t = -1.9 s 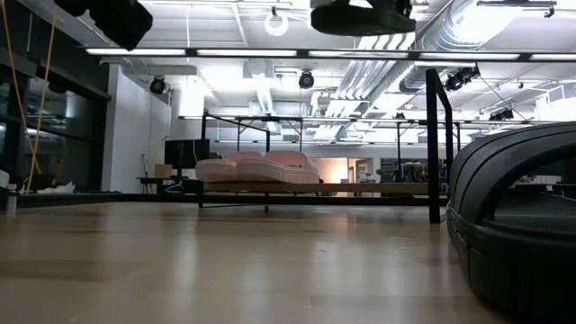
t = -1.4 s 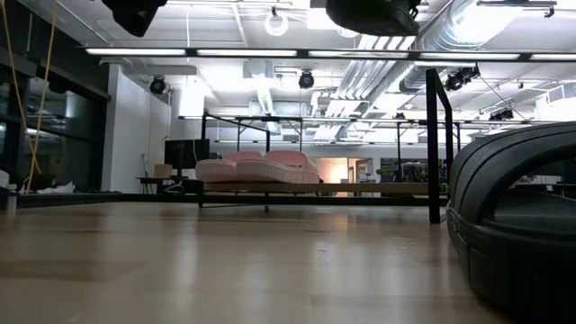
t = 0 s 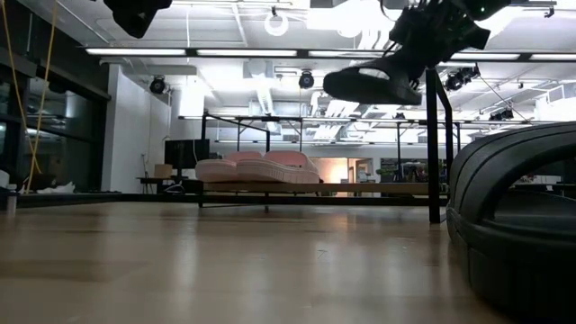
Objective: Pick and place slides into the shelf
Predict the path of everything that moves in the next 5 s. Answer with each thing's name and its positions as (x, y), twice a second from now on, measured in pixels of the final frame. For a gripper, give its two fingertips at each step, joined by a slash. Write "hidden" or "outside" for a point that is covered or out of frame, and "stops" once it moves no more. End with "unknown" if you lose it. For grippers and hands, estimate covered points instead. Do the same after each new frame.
black slide sandal: (373, 84) (374, 107) (373, 118) (376, 125) (380, 129) (385, 132) (391, 134) (396, 146) (402, 151) (408, 154) (406, 159)
wooden shelf with black frame: (325, 167) (325, 167) (325, 167) (325, 167) (327, 166) (331, 166) (335, 166) (339, 166) (343, 165) stops
robot's right gripper: (387, 64)/(387, 64) (385, 86)/(385, 86) (386, 96)/(386, 96) (387, 102)/(387, 102) (393, 108)/(393, 108) (398, 112)/(398, 112) (402, 107)/(402, 107) (401, 121)/(401, 121) (409, 120)/(409, 120) (414, 121)/(414, 122) (416, 120)/(416, 132)

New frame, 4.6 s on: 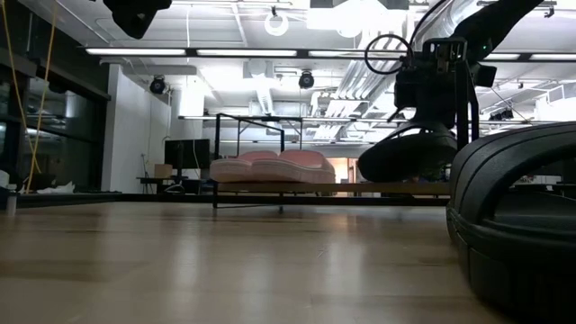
robot's left gripper: (169, 4)/outside (169, 4)/outside (169, 4)/outside (169, 4)/outside outside (182, 15)/outside outside outside outside outside outside
robot's right gripper: (415, 120)/(415, 123) (416, 120)/(417, 133) (418, 119)/(418, 132) (395, 103)/(395, 114) (388, 99)/(388, 110) (381, 94)/(380, 105) (381, 83)/(380, 95) (374, 47)/(370, 64) (397, 26)/(391, 47) (402, 10)/(396, 34) outside/(424, 25)

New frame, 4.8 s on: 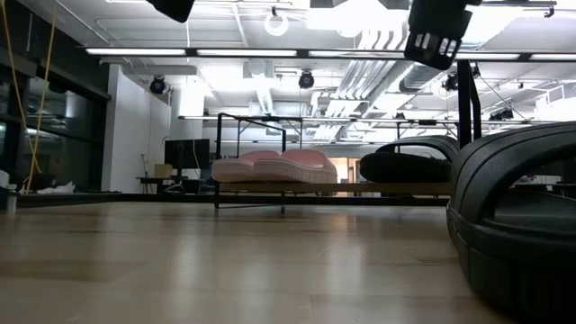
black slide sandal: (527, 221) (527, 221) (527, 221) (527, 221) (527, 221) (527, 221) (527, 221) (527, 220) (527, 218) (512, 202) (498, 186)
robot's right gripper: outside/(414, 26) (458, 27)/(445, 60) (501, 3)/(480, 48) (545, 43)/(523, 89) (558, 76)/(533, 133) outside/(551, 167) outside outside outside outside (520, 113)/(520, 113)

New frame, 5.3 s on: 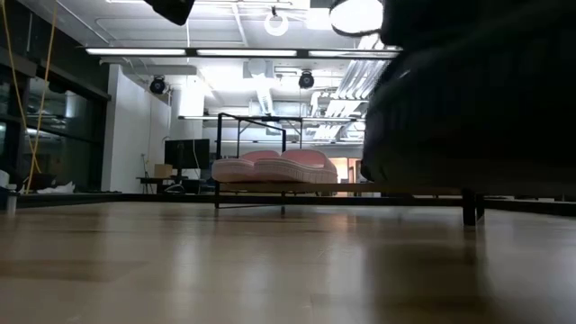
black slide sandal: (481, 112) (441, 59) (347, 53) (324, 59) (335, 55) (345, 85) (349, 94) (351, 103) (349, 118) (347, 136) (351, 142)
robot's right gripper: (490, 51)/(490, 51) (416, 10)/(416, 10) (348, 15)/(348, 15) (333, 32)/(333, 32) (338, 29)/(338, 29) (347, 68)/(347, 68) (350, 81)/(350, 81) (350, 86)/(350, 86) (348, 99)/(348, 99) (345, 117)/(345, 117) (349, 120)/(349, 121)

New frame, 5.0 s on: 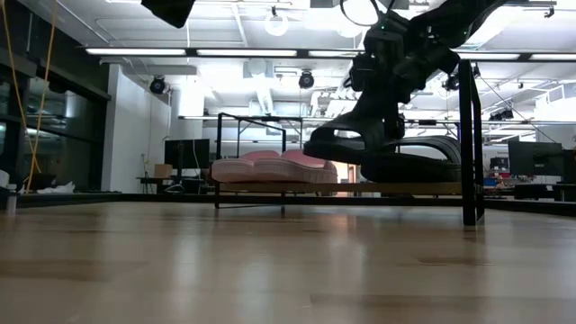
black slide sandal: (351, 142) (351, 148) (352, 154) (352, 160) stops
robot's left gripper: outside outside outside outside outside outside outside (199, 4)/outside (236, 17)/(229, 6) outside outside
robot's right gripper: (349, 120)/(349, 121) (353, 124)/(353, 124) (350, 140)/(350, 140) (349, 142)/(349, 142) (348, 141)/(351, 149) (347, 138)/(351, 149) (347, 140)/(350, 150) (328, 103)/(330, 114) (340, 35)/(339, 47) outside/(356, 7) outside/(329, 11)

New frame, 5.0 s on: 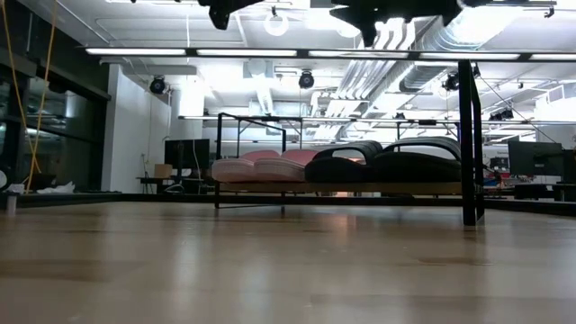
robot's left gripper: outside outside outside outside outside outside outside (166, 2)/outside (163, 8)/outside (164, 28)/(158, 17) (162, 22)/(155, 10)
robot's right gripper: outside/(329, 11) outside/(306, 8) outside outside outside outside outside outside outside/(447, 0) stops

